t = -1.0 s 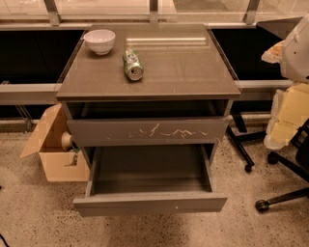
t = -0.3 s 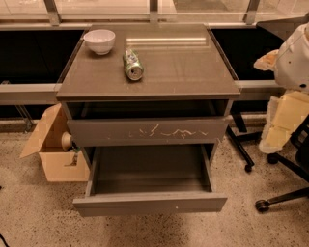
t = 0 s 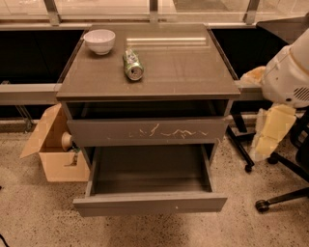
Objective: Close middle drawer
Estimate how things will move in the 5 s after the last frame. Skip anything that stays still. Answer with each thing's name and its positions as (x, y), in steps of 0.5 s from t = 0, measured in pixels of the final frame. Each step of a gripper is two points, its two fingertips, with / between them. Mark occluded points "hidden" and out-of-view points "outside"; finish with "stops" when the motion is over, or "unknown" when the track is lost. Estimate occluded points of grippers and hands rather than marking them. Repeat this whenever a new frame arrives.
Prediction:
robot gripper: (241, 79)/(254, 159) (227, 97)/(243, 170) (219, 109)/(235, 177) (208, 122)/(226, 188) (188, 147)/(210, 209) (182, 164)/(205, 220) (180, 173)/(203, 225) (176, 183)/(197, 226) (176, 195)/(187, 220) (177, 205)/(182, 214) (175, 212)/(178, 215)

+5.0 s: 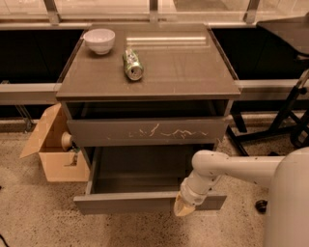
grey wooden drawer: (150, 180) (150, 177) (150, 174) (150, 173) (150, 170) (150, 168) (150, 165) (150, 164) (150, 163) (150, 160) (150, 159)
robot gripper: (175, 212)/(178, 215) (174, 212)/(177, 215) (175, 208)/(178, 211) (177, 202)/(180, 205) (180, 196)/(182, 199) (183, 191)/(184, 194) (184, 185)/(186, 189) (187, 180)/(188, 183) (190, 174)/(192, 178) (192, 168)/(193, 172) (192, 166)/(193, 170)

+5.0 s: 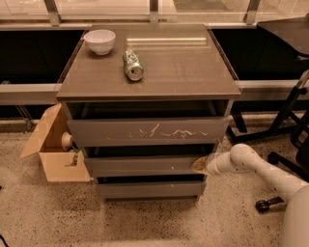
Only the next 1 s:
robot gripper: (192, 166)/(193, 170) (192, 165)/(193, 174) (196, 161)/(195, 184)

